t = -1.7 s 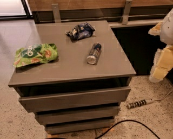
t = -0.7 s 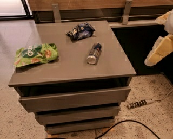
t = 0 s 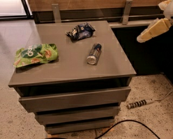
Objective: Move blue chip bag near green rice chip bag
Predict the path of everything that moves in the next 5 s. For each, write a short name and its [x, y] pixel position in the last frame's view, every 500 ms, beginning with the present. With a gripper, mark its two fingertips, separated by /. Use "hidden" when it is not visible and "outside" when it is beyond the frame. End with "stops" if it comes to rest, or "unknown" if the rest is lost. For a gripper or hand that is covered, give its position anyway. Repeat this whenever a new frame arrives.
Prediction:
robot gripper with yellow fingers: [138, 40]/[159, 5] [126, 34]/[147, 11] [122, 33]/[142, 13] [116, 31]/[133, 15] [110, 29]/[125, 16] [105, 27]/[119, 17] [99, 25]/[112, 18] [93, 29]/[102, 22] [89, 31]/[95, 25] [88, 31]/[92, 25] [88, 28]/[91, 24]

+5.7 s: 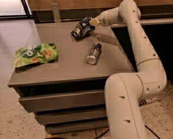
blue chip bag: [83, 28] [80, 25] [77, 18] [76, 8] [75, 9] [70, 27] [69, 38] [67, 40] [66, 41] stops
robot gripper with yellow fingers: [89, 23]/[89, 22] [86, 21]/[86, 19] [84, 14]/[84, 12] [84, 4]/[85, 3] [82, 3]/[83, 1] [76, 22]/[77, 20] [74, 33]/[75, 31] [72, 36]/[73, 34] [69, 37]/[72, 34] [66, 39]/[72, 34] [67, 40]/[76, 33]

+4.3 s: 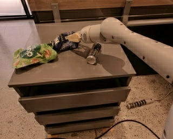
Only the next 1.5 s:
robot gripper with yellow fingers: [66, 38]/[71, 34] [67, 40]/[74, 33] [76, 36]/[87, 30] [83, 33]/[96, 27]

